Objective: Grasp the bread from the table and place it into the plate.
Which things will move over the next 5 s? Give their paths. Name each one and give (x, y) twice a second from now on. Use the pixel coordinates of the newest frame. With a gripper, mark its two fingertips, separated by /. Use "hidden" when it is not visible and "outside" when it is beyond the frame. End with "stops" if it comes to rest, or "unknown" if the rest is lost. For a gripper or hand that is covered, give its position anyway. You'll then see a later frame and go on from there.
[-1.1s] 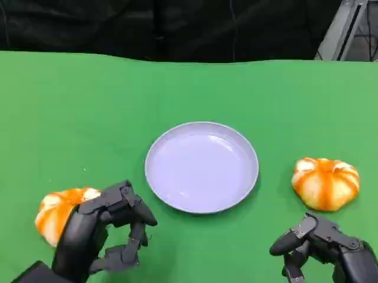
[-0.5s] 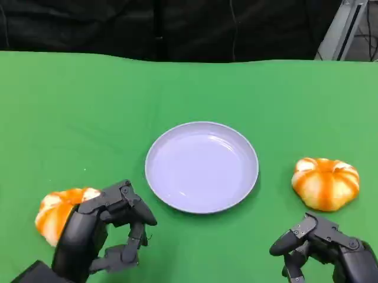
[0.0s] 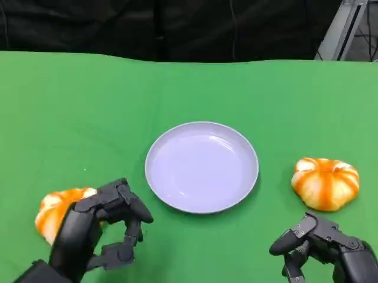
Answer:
orange striped bread roll: (71, 216) (71, 216) (72, 216) (74, 213) (83, 208) (100, 202) (140, 174) (175, 160) (200, 160) (206, 163) (207, 167)
left gripper: (135, 222)/(151, 221) (133, 224)/(137, 175) (101, 240)/(100, 172) (93, 231)/(94, 174) (99, 222)/(101, 179) (123, 212)/(118, 182) (158, 181)/(161, 150) (189, 172)/(199, 138) (201, 184)/(228, 139) (194, 195)/(218, 137) (181, 206)/(197, 133)
right gripper: (288, 256)/(271, 252) (286, 257)/(269, 252) (282, 260)/(265, 255) (279, 260)/(262, 255) (278, 259)/(262, 255) (280, 259)/(263, 255) (278, 259)/(262, 254) stops

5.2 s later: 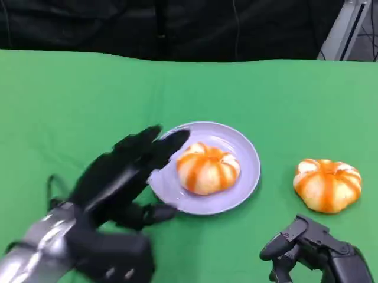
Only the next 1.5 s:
left gripper: (176, 210)/(188, 132) (155, 213)/(164, 169) (122, 219)/(148, 218) (125, 217)/(151, 221)
right gripper: (277, 261)/(261, 256) (278, 265)/(263, 260) (285, 264)/(270, 259) (287, 262)/(272, 256)

